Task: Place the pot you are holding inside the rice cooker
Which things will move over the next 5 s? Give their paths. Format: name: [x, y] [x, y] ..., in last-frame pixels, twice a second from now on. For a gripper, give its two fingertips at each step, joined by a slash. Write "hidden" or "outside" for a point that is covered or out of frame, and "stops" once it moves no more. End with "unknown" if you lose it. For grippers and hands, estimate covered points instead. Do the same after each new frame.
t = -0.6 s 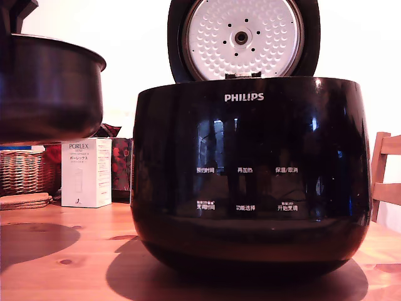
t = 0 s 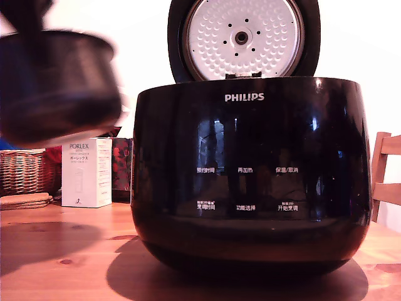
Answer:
dark metal inner pot: [55, 89] [105, 61] [155, 32] [188, 33] [217, 42] [239, 53] [237, 73] [240, 91] [243, 95] [245, 101] [247, 113]
black robot gripper: [44, 68]/[48, 60] outside outside outside outside [206, 56]/[210, 48] [203, 79]/[209, 69] [206, 86]/[212, 75] [210, 85]/[216, 75] [218, 82]/[224, 73] [221, 83]/[230, 74]

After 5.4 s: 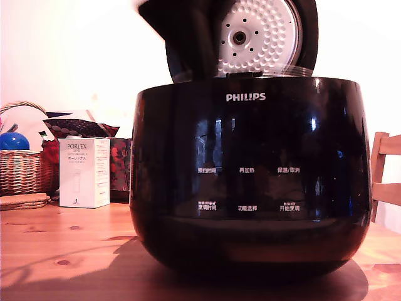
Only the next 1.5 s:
black robot gripper: [202, 84]/[212, 77] [198, 55]/[204, 51] [155, 53]/[160, 50] [124, 56]/[129, 53]

